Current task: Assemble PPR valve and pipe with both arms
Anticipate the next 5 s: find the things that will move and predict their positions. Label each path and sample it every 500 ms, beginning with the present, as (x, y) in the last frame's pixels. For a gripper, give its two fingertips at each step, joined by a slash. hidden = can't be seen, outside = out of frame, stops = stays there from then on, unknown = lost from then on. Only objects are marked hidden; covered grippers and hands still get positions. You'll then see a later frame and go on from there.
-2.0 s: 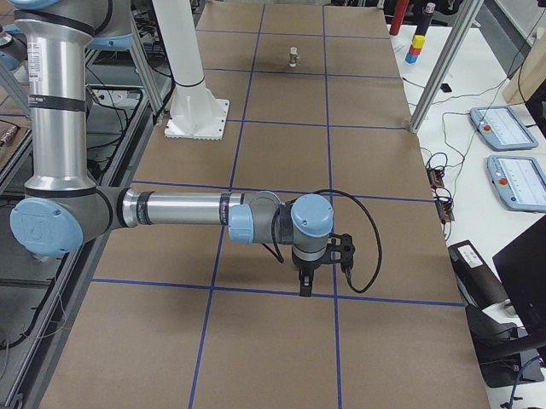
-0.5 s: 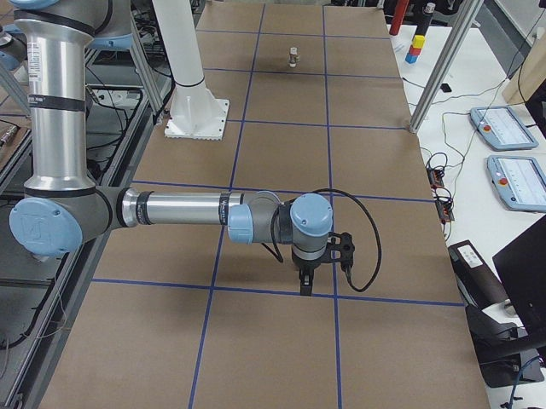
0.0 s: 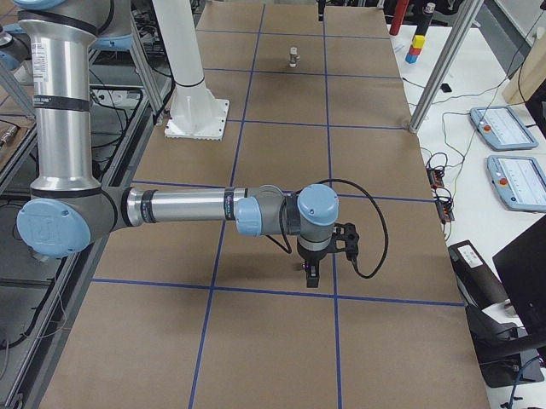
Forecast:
white PPR valve: (293, 57) (293, 57) (293, 57) (293, 57) (293, 57) (293, 57) (293, 57) (293, 57) (294, 60) (294, 65) (298, 74)
robot's left gripper: (321, 15)/(320, 22) (311, 39)/(310, 47) (305, 45)/(305, 54) (301, 47)/(300, 55) (298, 50)/(296, 58) (296, 51)/(294, 59) (295, 52)/(293, 60) (293, 55)/(293, 60) (290, 48)/(289, 52) (293, 48)/(293, 53) (300, 77)/(301, 82)

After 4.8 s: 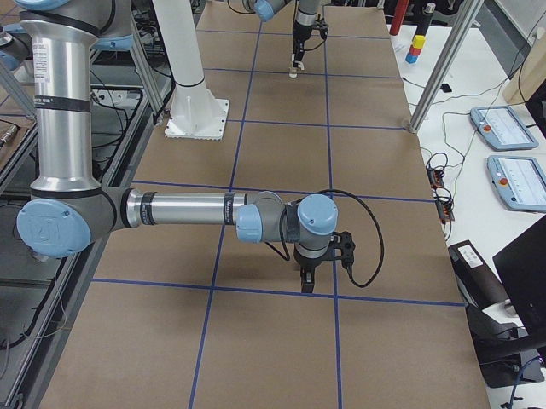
white PPR valve: (294, 67) (304, 87) (314, 107) (316, 113) (316, 116) stops
robot's left gripper: (294, 65)/(295, 70) (314, 95)/(315, 101) (315, 106)/(316, 112) (315, 111)/(316, 117) (315, 112)/(316, 118) (315, 112)/(316, 118) (315, 107)/(317, 118) (326, 83)/(327, 95) (333, 43)/(330, 54) (330, 39)/(327, 50) (330, 40)/(327, 50)
robot's right gripper: (305, 257)/(305, 286) (305, 255)/(306, 285) (306, 254)/(307, 284) (306, 255)/(307, 284) (306, 255)/(307, 285) (306, 256)/(306, 285) (306, 257)/(306, 287) (310, 253)/(311, 283) (321, 230)/(325, 256) (319, 229)/(326, 253) (315, 244)/(323, 267)

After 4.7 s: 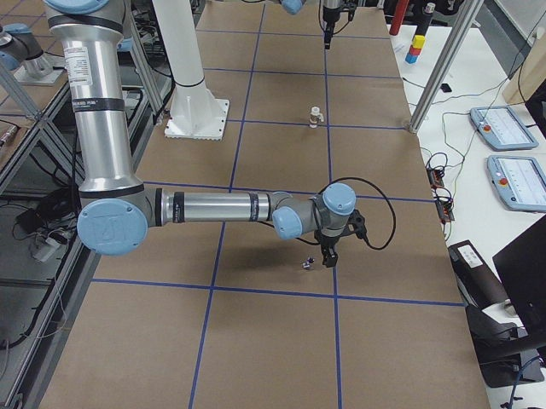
small metal pipe fitting: (308, 263) (308, 263) (308, 263) (308, 263) (308, 263) (308, 263) (309, 263) (310, 263) (323, 221) (339, 165) (338, 134)
robot's left gripper: (330, 39)/(327, 50) (330, 40)/(327, 51) (330, 40)/(327, 51) (330, 40)/(327, 51) (329, 40)/(326, 51) (329, 40)/(326, 51) (329, 40)/(326, 51) (329, 40)/(326, 51) (329, 40)/(326, 51) (331, 34)/(326, 45) (332, 26)/(326, 36)
robot's right gripper: (317, 238)/(325, 262) (313, 244)/(322, 268) (310, 248)/(318, 271) (307, 253)/(314, 274) (307, 256)/(312, 271) (308, 256)/(312, 270) (307, 259)/(311, 270) (311, 260)/(313, 267) (336, 224)/(339, 231) (351, 159)/(351, 165) (332, 115)/(331, 120)

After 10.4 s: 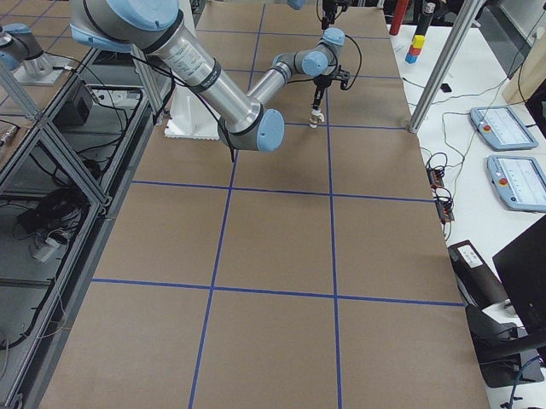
robot's left gripper: (332, 26)/(326, 36) (331, 26)/(325, 36) (331, 26)/(325, 36) (331, 26)/(325, 36) (331, 26)/(325, 36) (332, 26)/(325, 36) (332, 26)/(325, 36) (332, 26)/(325, 36) (332, 26)/(325, 36) (332, 25)/(326, 35) (331, 15)/(324, 24)
robot's right gripper: (316, 105)/(315, 109) (316, 105)/(315, 109) (317, 100)/(314, 110) (318, 97)/(314, 110) (318, 97)/(314, 110) (318, 97)/(314, 109) (316, 104)/(315, 108) (316, 103)/(315, 107) (318, 97)/(314, 108) (324, 92)/(319, 107) (328, 125)/(326, 142)

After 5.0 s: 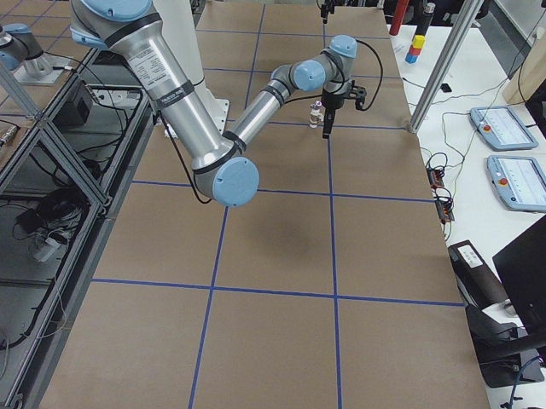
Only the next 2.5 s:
robot's left gripper: (331, 16)/(325, 25) outside/(319, 6) outside outside stops
robot's right gripper: (327, 121)/(325, 137) (329, 183)/(333, 205) (320, 231)/(322, 258) (314, 260)/(315, 290) (305, 269)/(306, 299) (308, 269)/(308, 299)

